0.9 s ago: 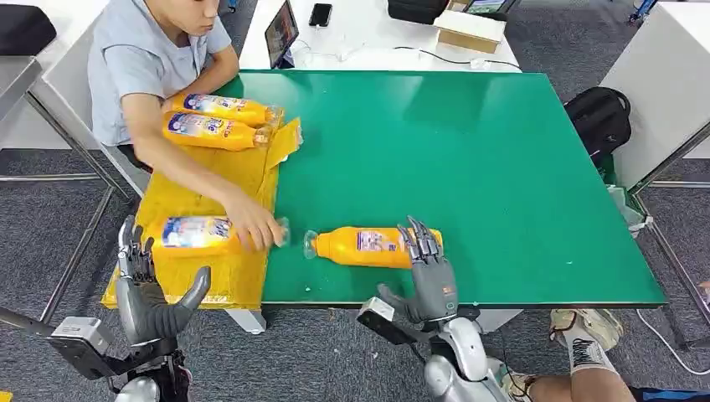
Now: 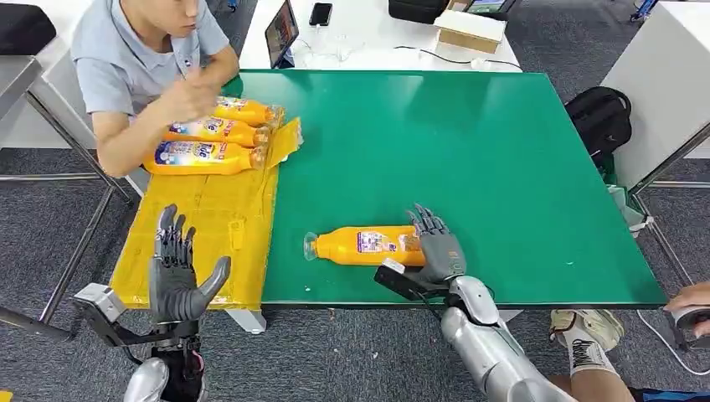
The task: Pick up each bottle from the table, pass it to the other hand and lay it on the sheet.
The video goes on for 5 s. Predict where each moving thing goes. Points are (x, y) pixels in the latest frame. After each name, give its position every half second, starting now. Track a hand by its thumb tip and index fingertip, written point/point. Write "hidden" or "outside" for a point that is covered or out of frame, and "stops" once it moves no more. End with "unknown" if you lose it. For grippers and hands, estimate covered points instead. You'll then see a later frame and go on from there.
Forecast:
orange juice bottle: (376, 247) (374, 243) (371, 242) (366, 241) (368, 228) (382, 196) (387, 183) (306, 222) (293, 237) (272, 268) (280, 279)
left robot hand: (226, 259)/(173, 205) (230, 260)/(179, 206) (235, 259)/(188, 207) (240, 259)/(199, 207) (243, 259)/(200, 208) (254, 269)/(205, 214) (306, 302)/(270, 228) (317, 295)/(273, 230) (317, 294)/(271, 231) (308, 299)/(278, 206) (309, 303)/(292, 218)
right robot hand: (397, 270)/(409, 212) (399, 267)/(411, 211) (400, 265)/(407, 215) (401, 262)/(402, 221) (398, 258)/(402, 219) (392, 248)/(415, 205) (382, 239)/(420, 201) (325, 274)/(348, 223) (316, 289)/(337, 234) (304, 316)/(316, 255) (305, 321)/(315, 261)
person's left hand (as seen in image): (203, 75)/(216, 96) (137, 62)/(137, 56) (139, 85)/(139, 79) (158, 117)/(163, 119) (165, 139)/(172, 145) (158, 145)/(163, 153) stops
person's right hand (as seen in image): outside (170, 102)/(165, 113) (168, 104)/(164, 116) (166, 105)/(163, 120) (159, 108)/(156, 123) (148, 113)/(146, 127) (153, 116)/(152, 133) (157, 114)/(156, 130) stops
second person's hand: (694, 332)/(664, 308) (677, 330)/(653, 307) (683, 323)/(665, 303) (695, 315)/(683, 298) (702, 310)/(693, 295) outside outside outside outside outside outside

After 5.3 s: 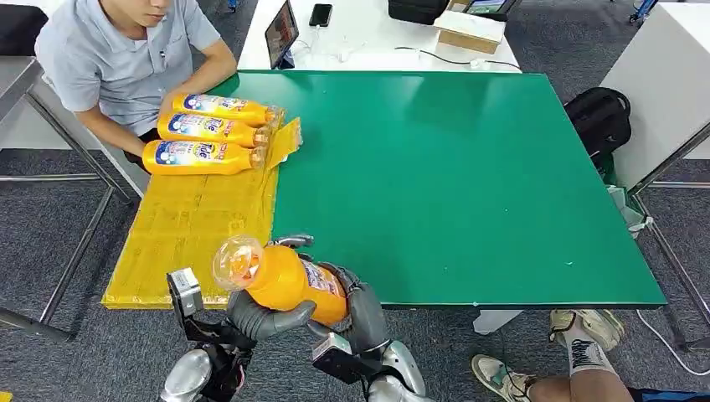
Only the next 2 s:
orange juice bottle: (284, 281) (287, 279) (202, 222) (202, 224) (214, 233)
left robot hand: (312, 304)/(309, 239) (313, 295)/(303, 245) (238, 228)/(197, 205) (225, 240)/(217, 195) (233, 245)/(238, 210)
right robot hand: (307, 322)/(317, 263) (303, 342)/(309, 252) (297, 356)/(296, 268) (309, 350)/(303, 264) (302, 359)/(289, 275)

